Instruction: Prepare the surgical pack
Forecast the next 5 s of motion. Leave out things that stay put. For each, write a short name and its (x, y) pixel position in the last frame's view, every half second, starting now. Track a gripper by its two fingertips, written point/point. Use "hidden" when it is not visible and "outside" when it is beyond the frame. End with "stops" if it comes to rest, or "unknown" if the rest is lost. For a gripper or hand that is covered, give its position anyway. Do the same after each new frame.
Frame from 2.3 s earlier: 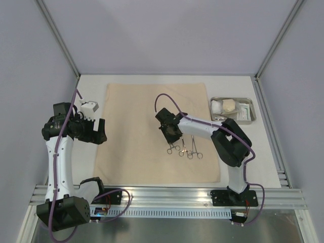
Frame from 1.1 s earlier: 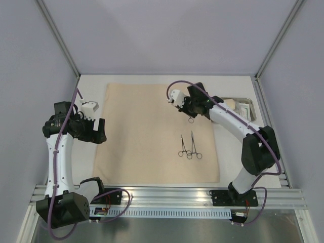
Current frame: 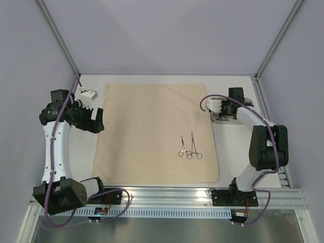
robot's left gripper: (88, 123)/(104, 128) (89, 122)/(104, 127) (89, 122)/(104, 127) (89, 120)/(104, 125) (89, 120)/(104, 125) (90, 120)/(104, 126) (85, 123)/(101, 128) (84, 133)/(101, 138) (86, 138)/(102, 144) stops
robot's right gripper: (230, 108)/(230, 108) (231, 111)/(231, 111) (230, 113)/(230, 113) (229, 111)/(229, 111) (229, 112)/(229, 112) (230, 111)/(230, 107) (220, 77)/(224, 74) (188, 137)/(190, 137) (186, 148)/(188, 147) (185, 145)/(186, 144) (184, 147)/(185, 146)

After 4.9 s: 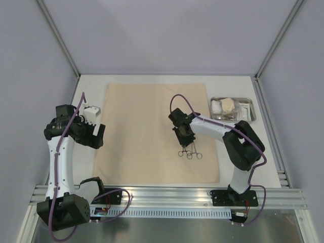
shiny surgical scissors: (184, 147) (183, 144) (181, 140) hidden hidden hidden hidden hidden (225, 117) stops
robot's left gripper: (87, 138)/(102, 144) (86, 139)/(102, 145) (86, 138)/(102, 144) (86, 137)/(101, 143) (84, 130)/(100, 136) (84, 129)/(100, 135) (84, 129)/(100, 135) (84, 129)/(99, 135) (86, 129)/(102, 134) (92, 134)/(107, 138) (93, 134)/(108, 139)
robot's right gripper: (184, 146)/(185, 146) (184, 146)/(184, 146) (182, 140)/(182, 140) (205, 113)/(205, 113) (226, 105)/(226, 105) (227, 112)/(227, 112) (227, 112)/(227, 112) (229, 112)/(229, 112) (218, 86)/(221, 83) (203, 134)/(206, 134) (195, 147)/(198, 146)

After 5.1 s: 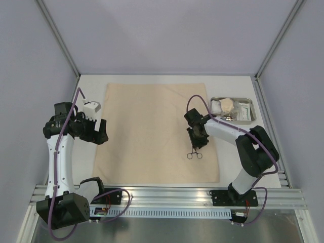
long steel forceps: (194, 147) (194, 147) (198, 133) hidden hidden hidden hidden (226, 115) stops
robot's left gripper: (93, 134)/(108, 139) (93, 134)/(108, 139) (93, 134)/(108, 139) (91, 134)/(106, 139) (91, 134)/(106, 138) (91, 131)/(105, 135) (90, 130)/(105, 134) (90, 130)/(105, 134) (89, 128)/(104, 133) (89, 130)/(105, 135) (90, 131)/(105, 135)
robot's right gripper: (195, 148)/(199, 148) (196, 149)/(196, 149) (198, 138)/(198, 138) (220, 106)/(220, 106) (231, 108)/(231, 108) (233, 113)/(233, 113) (233, 113)/(232, 112) (233, 113)/(233, 108) (240, 84)/(249, 82) (256, 118)/(262, 125) (247, 121)/(250, 127)

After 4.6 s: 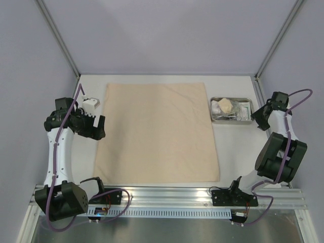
small steel forceps: (224, 117) (224, 117) (224, 117) (224, 119) (227, 124) (230, 122) (231, 120) (230, 116) (230, 115) (231, 114) (230, 111)
shiny surgical scissors: (225, 117) (225, 117) (225, 117) (226, 119) (229, 124) (231, 121) (232, 119) (231, 115) (232, 114) (233, 113) (231, 110)
long steel forceps: (226, 115) (226, 115) (226, 115) (227, 117) (230, 122) (233, 119) (233, 117) (232, 113) (232, 112) (233, 111) (232, 108)
metal tray with supply packets: (233, 110) (233, 110) (233, 110) (232, 111) (230, 114) (233, 111) (232, 108) (230, 105) (231, 104) (232, 102) (231, 100)
robot's right gripper: (253, 120)/(259, 126) (245, 120)/(248, 125) (244, 120)/(247, 126) (245, 122)/(246, 124) (246, 122)/(246, 122) (250, 118)/(251, 118) (249, 113)/(250, 113) (247, 109)/(247, 109) (248, 109)/(248, 109) (249, 108)/(249, 108) (249, 105)/(249, 105)

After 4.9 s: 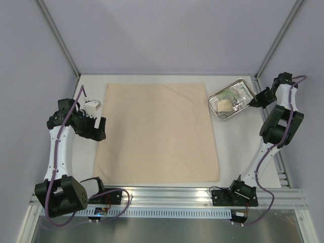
small steel forceps: (230, 110) (227, 112) (225, 117) (225, 119) (225, 119) (225, 119) (225, 119) (226, 117) (225, 113) (225, 109) (223, 104)
shiny surgical scissors: (232, 109) (229, 111) (227, 116) (226, 118) (226, 118) (226, 118) (227, 118) (228, 116) (226, 113) (227, 109) (225, 105)
long steel forceps: (232, 108) (229, 109) (227, 114) (227, 116) (227, 116) (227, 116) (227, 116) (228, 115) (227, 111) (228, 108) (226, 104)
metal tray with supply packets: (232, 99) (229, 101) (227, 107) (227, 109) (227, 109) (227, 109) (227, 109) (228, 108) (229, 106) (232, 103) (231, 100)
robot's right gripper: (249, 105)/(249, 106) (247, 105)/(247, 105) (243, 115)/(243, 115) (253, 95)/(260, 103) (251, 82)/(265, 82) (244, 100)/(252, 100) (244, 105)/(250, 105) (247, 109)/(249, 109) (249, 110)/(250, 110) stops

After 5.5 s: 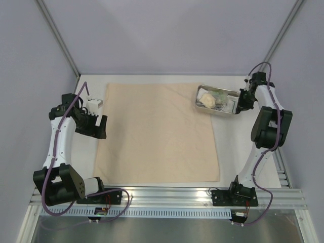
small steel forceps: (212, 106) (181, 121) (157, 130) (150, 133) (143, 134) (140, 137) (140, 137) (140, 137) (140, 137) (141, 138) (153, 135)
shiny surgical scissors: (213, 107) (183, 121) (159, 130) (152, 133) (145, 135) (141, 138) (141, 138) (141, 138) (141, 138) (143, 139) (154, 136)
long steel forceps: (214, 106) (184, 120) (160, 129) (153, 132) (146, 134) (143, 138) (142, 138) (142, 138) (142, 138) (144, 138) (156, 135)
metal tray with supply packets: (218, 101) (186, 113) (162, 121) (155, 125) (149, 128) (147, 132) (147, 133) (147, 133) (147, 133) (149, 133) (159, 129)
beige wrapping cloth: (157, 133) (157, 133) (157, 133) (157, 133) (157, 133) (157, 133) (157, 133) (157, 133) (157, 133) (158, 133) (165, 130)
robot's left gripper: (91, 133)/(106, 137) (92, 140)/(106, 144) (91, 144)/(106, 148) (91, 144)/(105, 148) (90, 143)/(105, 148) (90, 143)/(104, 148) (90, 143)/(105, 148) (90, 144)/(105, 149) (90, 143)/(105, 148) (91, 136)/(106, 142) (91, 136)/(106, 141)
robot's right gripper: (237, 111)/(237, 111) (205, 118)/(205, 118) (183, 123)/(183, 123) (174, 133)/(174, 133) (167, 143)/(167, 143) (160, 151)/(161, 152) (156, 150)/(163, 156) (173, 144)/(190, 152) (205, 155)/(220, 161) (208, 153)/(208, 153) (219, 139)/(219, 139)

